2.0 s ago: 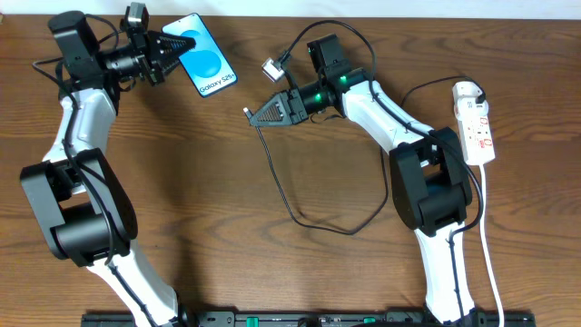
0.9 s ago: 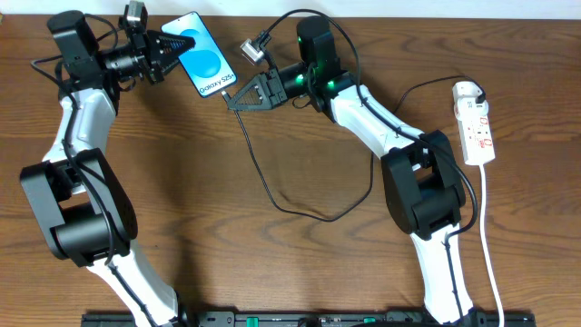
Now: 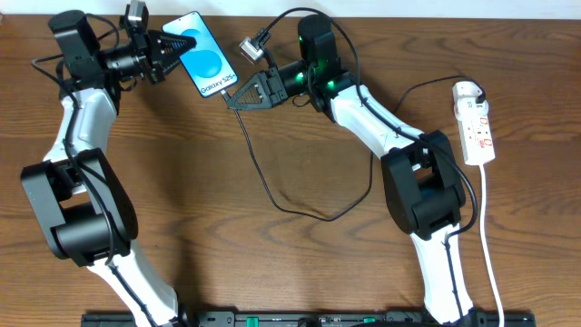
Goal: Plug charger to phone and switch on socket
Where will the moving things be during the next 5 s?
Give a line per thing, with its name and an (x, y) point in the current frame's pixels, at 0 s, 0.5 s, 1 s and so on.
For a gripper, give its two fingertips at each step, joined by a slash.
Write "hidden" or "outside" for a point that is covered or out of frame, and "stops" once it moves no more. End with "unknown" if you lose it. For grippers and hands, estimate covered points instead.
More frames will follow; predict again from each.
black charger cable: (339, 149) (337, 149) (337, 149) (335, 148) (335, 148) (337, 146) (335, 146) (333, 148) (335, 149) (341, 154) (352, 162)
robot's right gripper: (226, 105)/(226, 105) (226, 105)/(226, 105) (226, 104)/(226, 104) (226, 101)/(226, 101) (227, 103)/(227, 103) (238, 94)/(238, 94) (232, 100)/(232, 100) (224, 106)/(224, 106) (226, 110)/(226, 110) (240, 120)/(240, 120) (258, 144)/(258, 144)

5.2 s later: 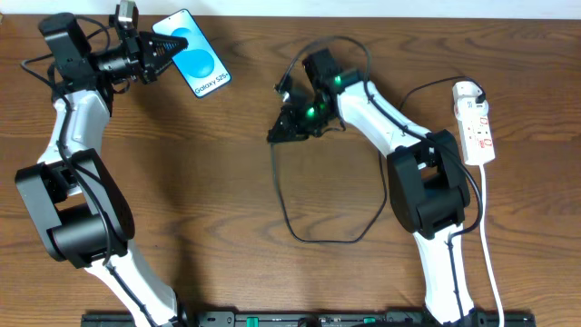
Galaxy phone with blue screen: (192, 54) (192, 54) (192, 54) (192, 54) (192, 54) (192, 54) (192, 54) (209, 56) (215, 56) stops
black charger cable: (356, 165) (360, 168) (360, 168) (360, 168) (359, 168) (359, 164) (362, 160) (355, 158) (349, 156) stops
robot's left gripper: (187, 47)/(187, 46) (187, 47)/(187, 46) (187, 47)/(187, 46) (187, 47)/(187, 46) (187, 47)/(187, 46) (187, 47)/(187, 46) (188, 47)/(188, 46) (211, 49)/(211, 48) stops
robot's right gripper: (269, 141)/(269, 141) (283, 140)/(283, 140) (282, 142)/(290, 138) (285, 146)/(292, 145) (281, 154)/(287, 154) (273, 145)/(273, 145) (272, 130)/(272, 130) (260, 125)/(260, 125) (247, 127)/(247, 127) (247, 126)/(247, 126) (250, 117)/(250, 117)

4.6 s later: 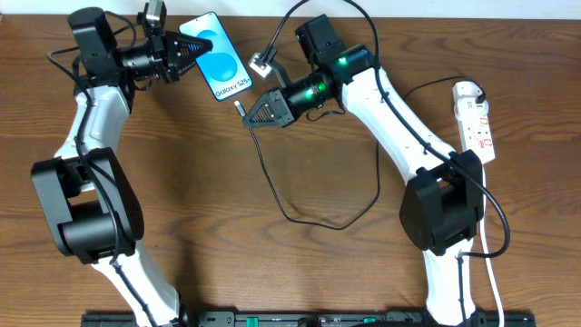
Galaxy phone with blue screen: (215, 56) (215, 56) (215, 56) (218, 56) (220, 56) (220, 56) (224, 57) (225, 57) (223, 56) (223, 62) (225, 70)
robot's right gripper: (247, 124)/(247, 124) (250, 116)/(250, 116) (250, 119)/(250, 119) (249, 120)/(249, 120) (248, 120)/(248, 120) (254, 119)/(254, 119) (249, 122)/(249, 122) (249, 121)/(249, 121) (252, 117)/(252, 117) (248, 108)/(248, 108) (248, 113)/(253, 113)

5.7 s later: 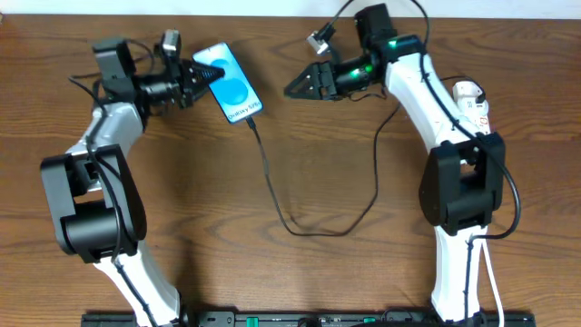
Galaxy phone with blue screen: (228, 83) (259, 116) (265, 134) (263, 142) (261, 146) (257, 149) stops
black charger cable: (350, 160) (368, 176) (372, 182) stops
robot's left gripper: (224, 76)/(224, 75) (265, 114)/(265, 114) (260, 130)/(261, 129) (257, 137)/(258, 136) (250, 142)/(264, 124) (223, 157)/(245, 135) (182, 128)/(213, 109) (174, 138)/(207, 119) stops
robot's right gripper: (286, 93)/(300, 95) (297, 100)/(320, 101) (310, 96)/(333, 98) (313, 99)/(337, 101) (314, 99)/(339, 101) (315, 100)/(340, 102) (325, 106)/(340, 106) (421, 72)/(421, 72) (498, 95)/(498, 95) (490, 120)/(490, 120) (488, 119)/(488, 119)

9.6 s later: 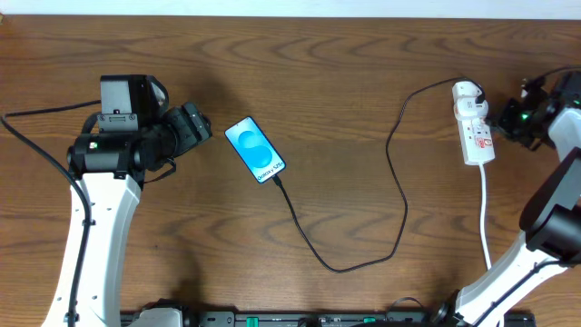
robot's left gripper: (174, 139)/(208, 120) (174, 140)/(208, 120) (174, 139)/(208, 120) (174, 140)/(208, 120) (174, 139)/(208, 120) (174, 140)/(208, 120) (174, 140)/(208, 120) (173, 140)/(207, 121) (147, 142)/(186, 126) (140, 164)/(185, 163) (147, 188)/(190, 187)
robot's right gripper: (486, 117)/(489, 120) (507, 103)/(511, 106) (469, 88)/(512, 89) (464, 139)/(517, 138) (459, 133)/(522, 123) (417, 184)/(468, 175) (412, 190)/(460, 181) stops

